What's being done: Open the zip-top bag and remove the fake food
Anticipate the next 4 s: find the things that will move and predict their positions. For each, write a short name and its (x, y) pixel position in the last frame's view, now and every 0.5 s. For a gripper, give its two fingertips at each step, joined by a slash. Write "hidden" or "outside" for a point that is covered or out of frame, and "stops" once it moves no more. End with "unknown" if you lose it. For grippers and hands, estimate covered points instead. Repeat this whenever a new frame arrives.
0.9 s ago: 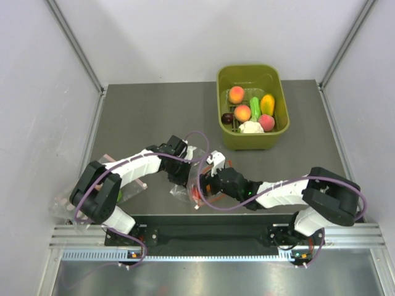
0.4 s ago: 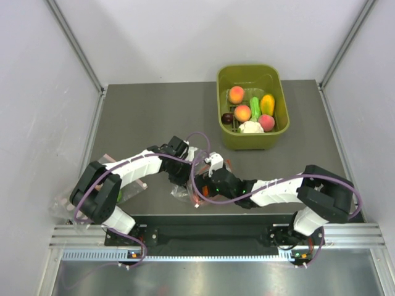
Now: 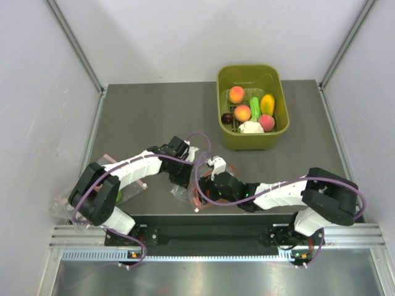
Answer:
clear zip-top bag with orange seal: (200, 183) (200, 183) (198, 177) (188, 163) (185, 159) stops
red-orange fake mango: (202, 193) (208, 189) (221, 181) (238, 172) (250, 143) (257, 112) stops
robot's left gripper: (188, 188)/(188, 188) (188, 187)/(188, 187) (183, 181)/(183, 181) (168, 166)/(169, 166) (154, 161)/(174, 163) (146, 151)/(168, 152) (145, 151)/(167, 152) (142, 149)/(164, 149) (132, 143)/(156, 141)
robot's right gripper: (196, 193)/(209, 187) (204, 189)/(213, 185) (221, 179)/(231, 176) (237, 175)/(248, 172) (256, 138)/(267, 137) (258, 105)/(269, 105) (247, 101)/(268, 99) (265, 123)/(288, 122) (276, 138)/(301, 137)

